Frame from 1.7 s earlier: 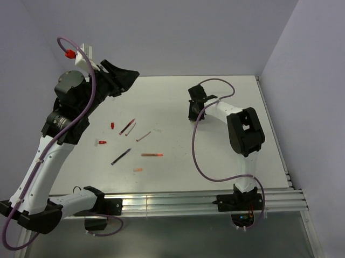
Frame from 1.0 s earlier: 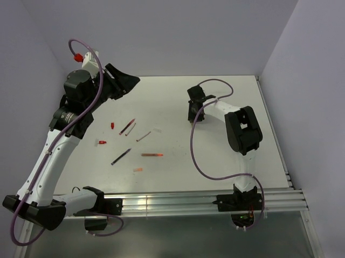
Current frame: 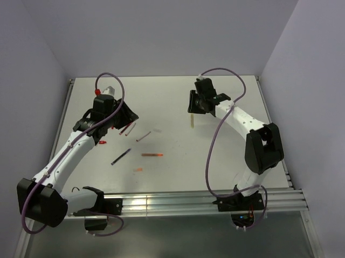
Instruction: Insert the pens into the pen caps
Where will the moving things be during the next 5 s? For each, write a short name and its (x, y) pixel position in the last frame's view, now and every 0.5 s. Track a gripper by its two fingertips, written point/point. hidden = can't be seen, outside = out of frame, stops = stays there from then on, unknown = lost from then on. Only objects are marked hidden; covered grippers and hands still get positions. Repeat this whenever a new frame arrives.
orange highlighter pen: (152, 155) (152, 155) (152, 155) (152, 155) (152, 154) (152, 154) (153, 152) (154, 151) (156, 151) stops
robot's left gripper: (131, 120)/(137, 117) (137, 131)/(143, 129) (144, 140)/(149, 138) (143, 145)/(147, 144) (144, 148)/(147, 147) (145, 149)/(147, 148) (148, 149)/(149, 148) (151, 150)/(152, 149) (151, 150)/(153, 150) (148, 151)/(151, 150) (153, 143)/(158, 141)
robot's right gripper: (188, 111)/(194, 111) (171, 143)/(173, 142) (162, 157)/(164, 157) (160, 161)/(161, 161) (158, 159)/(158, 159) (159, 157)/(159, 157) (157, 152)/(157, 152) (157, 149)/(157, 149) (157, 148)/(157, 148) (158, 146)/(158, 146) (163, 148)/(163, 148)

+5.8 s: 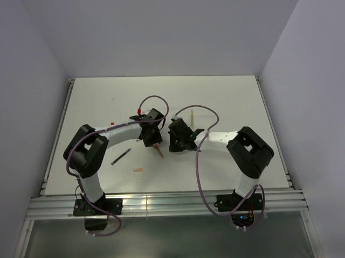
orange highlighter pen: (158, 150) (158, 150) (159, 149) (161, 149) (164, 135) (168, 128) (170, 127) (172, 126) stops
robot's left gripper: (153, 145)/(159, 143) (153, 147)/(159, 145) (155, 147)/(155, 147) (158, 145)/(158, 145) (164, 128)/(164, 128) (167, 123)/(167, 123) (170, 121)/(170, 121) (172, 120)/(172, 120) (171, 121)/(171, 121) (168, 120)/(172, 119) (158, 123)/(165, 120)
robot's right gripper: (170, 150)/(170, 150) (177, 148)/(177, 148) (180, 147)/(180, 147) (179, 145)/(179, 145) (175, 140)/(177, 140) (171, 133)/(175, 133) (168, 130)/(172, 130) (168, 129)/(170, 129) (168, 130)/(169, 130) (170, 129)/(171, 129) (171, 130)/(172, 130)

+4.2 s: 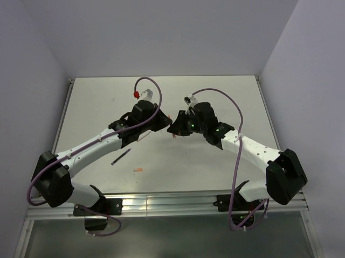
translucent orange pen cap: (138, 170) (138, 170) (138, 170) (138, 170) (138, 170) (138, 170) (138, 170) (138, 170) (138, 170) (138, 168) (140, 149)
robot's left gripper: (170, 121)/(171, 121) (166, 120)/(172, 118) (149, 129)/(156, 125) (131, 157)/(137, 151) (133, 167)/(137, 160) (131, 173)/(135, 166) (132, 174)/(136, 166) (134, 170)/(137, 163) (135, 171)/(138, 166) (137, 169)/(137, 168) (139, 156)/(139, 155)

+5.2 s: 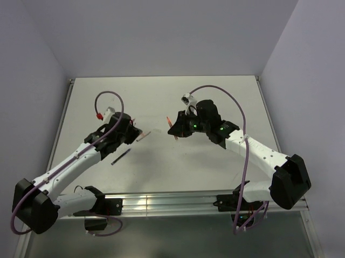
orange highlighter pen: (172, 128) (166, 131) (165, 129) (167, 125) (169, 122) (169, 122) (170, 122) (172, 122) stops
translucent orange pen cap: (141, 133) (148, 104) (155, 100) (158, 104) (160, 104) (162, 105) (164, 105) (166, 106) (168, 107) (170, 111) (168, 111)
robot's left gripper: (140, 132)/(140, 131) (147, 97)/(148, 97) (154, 98)/(155, 98) (159, 102)/(159, 102) (160, 102)/(160, 102) (161, 103)/(162, 103) (163, 104)/(164, 104) (166, 104)/(167, 104) (168, 106)/(168, 106) (170, 109)/(170, 109) (170, 111)/(170, 111)
robot's right gripper: (169, 132)/(169, 131) (161, 136)/(162, 136) (161, 133)/(161, 132) (163, 128)/(164, 127) (165, 125)/(166, 125) (166, 125)/(166, 124) (166, 124)/(167, 123) (168, 124)/(169, 124) stops

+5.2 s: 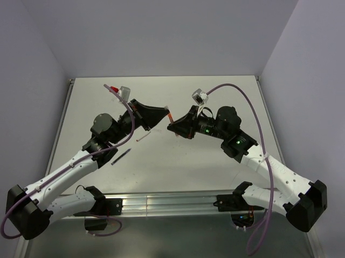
orange highlighter pen: (172, 124) (171, 125) (171, 126) (169, 126) (168, 120) (167, 115) (166, 116) (170, 114) (173, 112) (170, 111) (166, 114)
translucent orange pen cap: (168, 111) (166, 113) (166, 115) (165, 115) (163, 108) (162, 103) (161, 103) (166, 102) (169, 99) (166, 98) (161, 101)
robot's left gripper: (168, 110)/(169, 111) (167, 113)/(167, 113) (168, 115)/(168, 116) (167, 117)/(167, 118) (165, 108)/(165, 109) (164, 103)/(165, 104) (163, 104)/(164, 104) (170, 116)/(170, 116) (159, 119)/(161, 123) (155, 99)/(162, 108) (164, 93)/(169, 102)
robot's right gripper: (168, 125)/(169, 124) (166, 127)/(166, 126) (165, 129)/(165, 128) (163, 131)/(163, 130) (162, 122)/(162, 121) (162, 116)/(162, 116) (161, 117)/(162, 116) (168, 115)/(168, 114) (170, 108)/(170, 107) (163, 115)/(163, 114) (159, 119)/(160, 118)

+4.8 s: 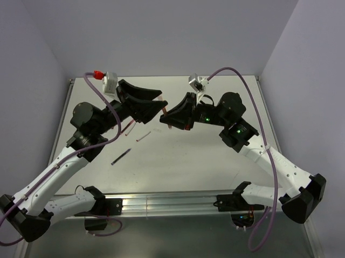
orange highlighter pen: (166, 114) (165, 114) (164, 113) (161, 110) (159, 109) (161, 115) (165, 116) (169, 107) (182, 109) (194, 111) (205, 112)
translucent orange pen cap: (161, 101) (161, 101) (159, 100) (156, 97) (154, 96) (155, 102) (157, 105) (162, 95) hidden hidden hidden
robot's left gripper: (160, 91)/(166, 101) (168, 98)/(169, 101) (166, 96)/(167, 97) (161, 89)/(163, 89) (157, 89)/(159, 89) (162, 100)/(163, 101) (164, 103)/(165, 105) (132, 75)/(142, 81) (131, 102)/(145, 102) (131, 109)/(145, 110) (133, 110)/(146, 112)
robot's right gripper: (159, 118)/(160, 117) (159, 120)/(159, 119) (158, 115)/(159, 114) (155, 108)/(156, 107) (154, 107)/(155, 106) (157, 117)/(158, 116) (159, 121)/(159, 120) (165, 110)/(165, 109) (195, 105)/(196, 105) (202, 119)/(203, 119) (204, 119)/(205, 119)

